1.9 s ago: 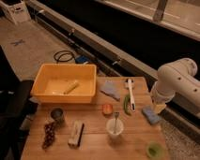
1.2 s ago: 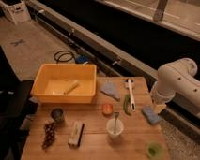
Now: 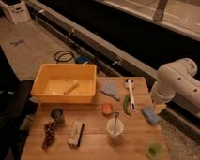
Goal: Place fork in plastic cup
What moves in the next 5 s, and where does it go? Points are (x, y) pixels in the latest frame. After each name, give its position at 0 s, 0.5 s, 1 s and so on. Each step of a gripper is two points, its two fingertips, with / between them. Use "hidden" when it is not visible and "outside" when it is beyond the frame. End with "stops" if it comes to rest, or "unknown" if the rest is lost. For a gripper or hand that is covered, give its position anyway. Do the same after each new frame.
metal fork: (116, 122) (116, 122) (116, 122) (116, 122) (116, 122) (116, 122) (116, 122) (116, 121) (115, 117) (118, 115) (127, 109)
white paper cup: (115, 128) (115, 128) (115, 128) (115, 128) (115, 128) (115, 128) (115, 128) (115, 128) (110, 122) stops
robot's right gripper: (155, 117)/(150, 98) (155, 116)/(150, 98) (141, 116)/(135, 97) (128, 118)/(121, 99) (127, 118)/(120, 100) (121, 121)/(113, 103) (119, 123)/(111, 106) (118, 117)/(115, 111) (119, 114)/(118, 112) (122, 111)/(121, 110) (133, 105)/(132, 103)

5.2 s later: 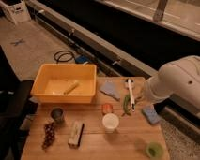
metal fork: (131, 107) (148, 109) (157, 118) (158, 119) (158, 119) (162, 126) (165, 135) (167, 139) (165, 141) (161, 144) (160, 144)
robot's right gripper: (139, 103)/(139, 101) (156, 105)/(156, 104) (167, 114)/(167, 112) (167, 114)/(167, 113) (167, 114)/(167, 112) (171, 119)/(171, 117) (175, 128)/(174, 126) (176, 133)/(175, 131) (176, 133)/(175, 132) (169, 135)/(168, 134) (166, 137)/(165, 136)

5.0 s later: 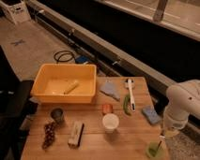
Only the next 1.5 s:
robot's right gripper: (166, 137)/(165, 136) (165, 140)/(164, 136) (166, 148)/(161, 131) (167, 150)/(160, 127)

